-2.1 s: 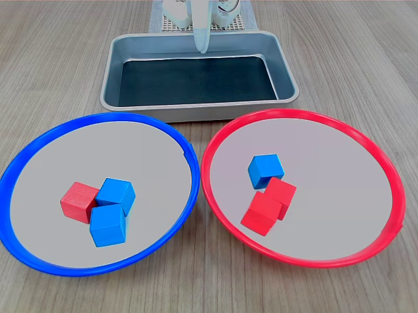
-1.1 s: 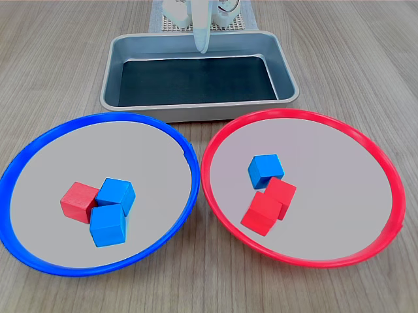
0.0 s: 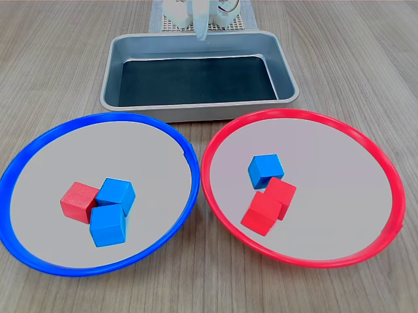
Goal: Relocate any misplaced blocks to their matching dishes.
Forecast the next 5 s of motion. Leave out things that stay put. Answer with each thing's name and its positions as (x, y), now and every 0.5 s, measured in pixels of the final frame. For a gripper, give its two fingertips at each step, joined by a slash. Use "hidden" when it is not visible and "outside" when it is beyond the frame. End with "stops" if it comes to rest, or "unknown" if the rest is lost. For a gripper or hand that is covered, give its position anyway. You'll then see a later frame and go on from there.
white robot gripper: (202, 40)/(201, 38) outside (251, 83)/(273, 80) (246, 110)/(284, 108) (245, 133)/(284, 127) (243, 156)/(283, 147) (245, 163)/(283, 155) (250, 163)/(289, 155) (248, 171)/(288, 162) (248, 181)/(289, 170) (246, 184)/(283, 174)

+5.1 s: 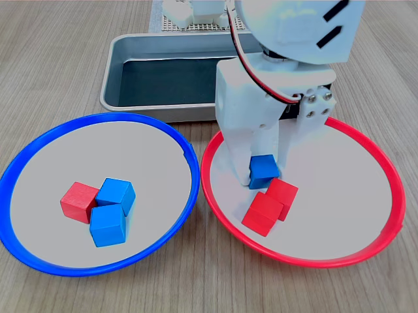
blue cube: (264, 171) (283, 152) (218, 121) (165, 140) (149, 172) (140, 196) (141, 206) stops
white robot gripper: (246, 185)/(281, 174) (262, 166)/(300, 158) (198, 137)/(239, 140) (145, 154)/(186, 156) (129, 184)/(169, 187) (121, 209)/(159, 216) (120, 200)/(158, 206) (117, 161)/(150, 171) (108, 141)/(104, 154) (92, 153)/(85, 168) (77, 165)/(65, 182)

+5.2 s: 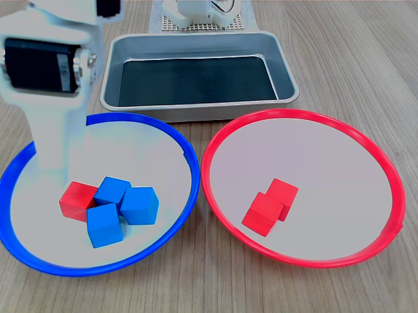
red cube: (79, 202) (79, 202) (78, 202) (77, 204) (77, 208) (77, 212) (71, 195) (86, 154) (207, 147) (308, 151) (309, 168)
white robot gripper: (71, 170)/(57, 187) (79, 179)/(67, 202) (80, 185)/(67, 214) (73, 188)/(57, 220) (76, 193)/(59, 226) (83, 199)/(66, 231) (78, 186)/(61, 215) (89, 150)/(81, 173) (195, 149)/(226, 165) (288, 155)/(332, 163) (290, 166)/(333, 172)

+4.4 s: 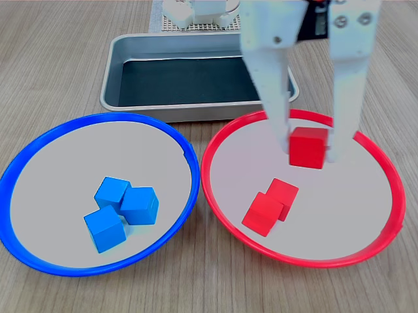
red cube: (308, 148) (309, 165) (309, 182) (310, 192) stops
white robot gripper: (288, 153)/(332, 162) (290, 164)/(333, 170) (292, 175)/(334, 178) (280, 166)/(316, 168) (248, 127)/(270, 128) (211, 71)/(221, 69) (189, 23)/(191, 20) (188, 16)/(186, 6) (194, 41)/(191, 34) (196, 55)/(193, 49) (197, 60)/(194, 55)

